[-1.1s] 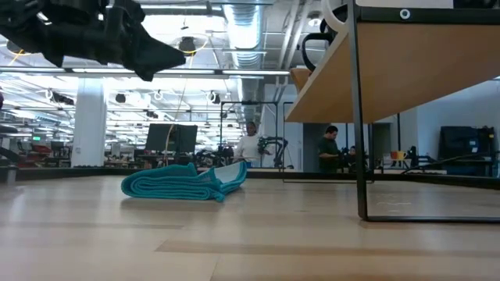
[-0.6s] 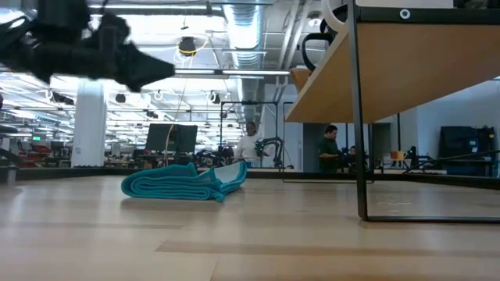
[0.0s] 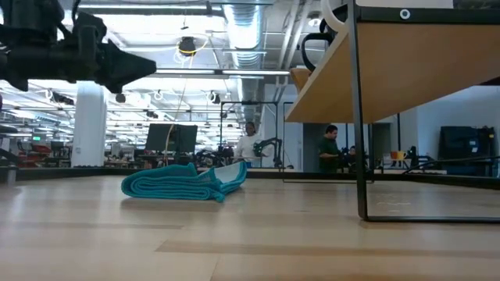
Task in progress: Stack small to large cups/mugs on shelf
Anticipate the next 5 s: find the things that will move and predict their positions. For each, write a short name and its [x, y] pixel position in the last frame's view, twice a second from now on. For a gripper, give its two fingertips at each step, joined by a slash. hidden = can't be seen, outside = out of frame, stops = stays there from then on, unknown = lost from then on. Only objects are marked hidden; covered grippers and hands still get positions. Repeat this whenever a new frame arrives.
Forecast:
robot's left gripper: [157, 69]/[156, 65] [145, 67]/[144, 64] [140, 77]/[139, 74] [140, 82]/[139, 78] stops

